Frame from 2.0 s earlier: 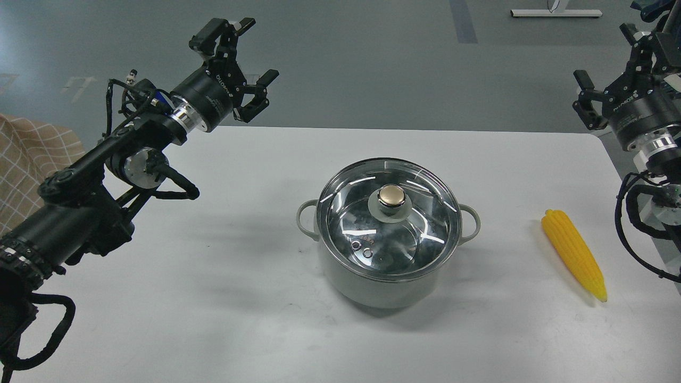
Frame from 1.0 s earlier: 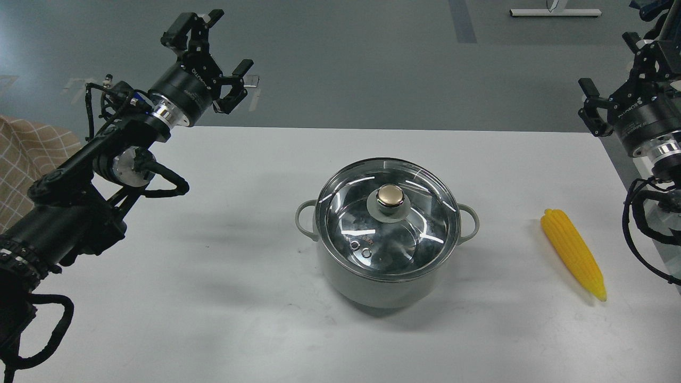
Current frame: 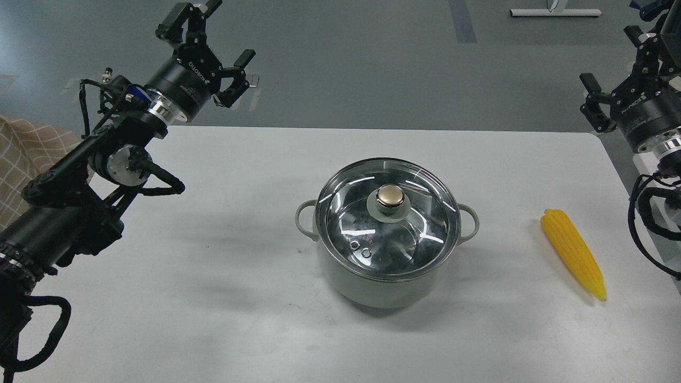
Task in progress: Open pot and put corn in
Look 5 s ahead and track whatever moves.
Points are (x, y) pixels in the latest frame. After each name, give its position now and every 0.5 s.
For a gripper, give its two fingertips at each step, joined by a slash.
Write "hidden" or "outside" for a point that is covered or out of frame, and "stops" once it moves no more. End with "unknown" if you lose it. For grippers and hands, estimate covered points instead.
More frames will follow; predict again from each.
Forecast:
glass pot lid: (388, 218) (388, 218) (388, 218) (388, 218) (388, 218) (388, 218) (382, 205) (330, 154) (213, 179) (192, 202) (171, 225)
robot's left gripper: (217, 1)/(250, 48) outside/(247, 45) outside/(281, 28) (390, 136)/(362, 107) (400, 203)/(378, 162) (403, 214)/(383, 177) (399, 199)/(398, 197) (337, 125)/(336, 122) (197, 169)/(194, 166) (161, 200)/(157, 197) (151, 219)/(142, 215)
robot's right gripper: (629, 33)/(586, 76) (627, 29)/(584, 73) (620, 27)/(578, 71) (616, 32)/(575, 75) (615, 30)/(574, 73) (616, 32)/(575, 75) (615, 34)/(575, 77) (616, 34)/(575, 77) (613, 39)/(573, 81) (613, 42)/(573, 84) (613, 45)/(573, 87)

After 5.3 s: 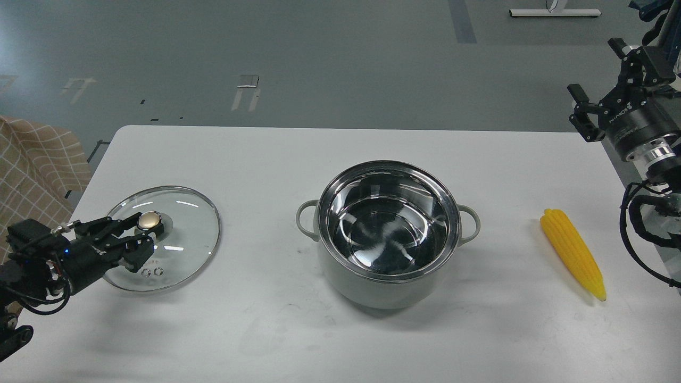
yellow corn cob: (574, 253) (574, 253) (574, 253) (574, 253) (574, 253) (574, 253) (566, 226) (514, 139) (415, 166) (389, 203) (387, 221)
robot's left gripper: (162, 226)/(144, 217) (164, 225)/(134, 210) (135, 46)/(114, 59) outside/(156, 15) outside/(162, 12) stops
robot's right gripper: (613, 45)/(573, 87) (613, 45)/(574, 87) (580, 54)/(581, 91) (567, 191)/(605, 179) (570, 236)/(607, 217) (556, 252)/(586, 234) (566, 252)/(566, 252) (512, 137)/(512, 137) (403, 165)/(403, 165) (375, 213)/(383, 202) (372, 226)/(387, 203)

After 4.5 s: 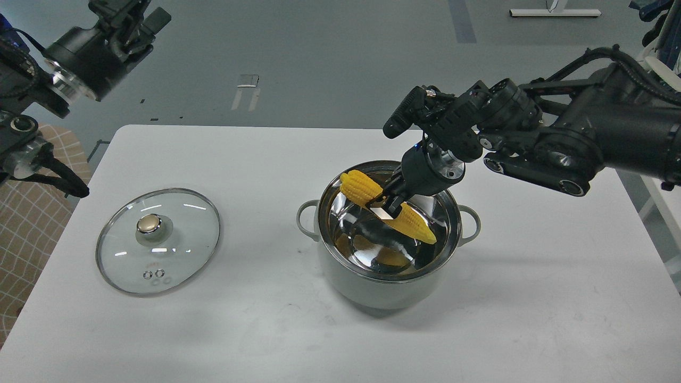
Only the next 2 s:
yellow corn cob: (387, 206) (387, 222) stops
robot's left gripper: outside/(164, 11) outside/(163, 12) outside/(164, 17) outside/(185, 3) (226, 39)/(245, 83)
robot's right gripper: (375, 215)/(382, 203) (371, 227)/(388, 202) (364, 182)/(391, 155) (435, 2)/(463, 22) (502, 41)/(492, 82)

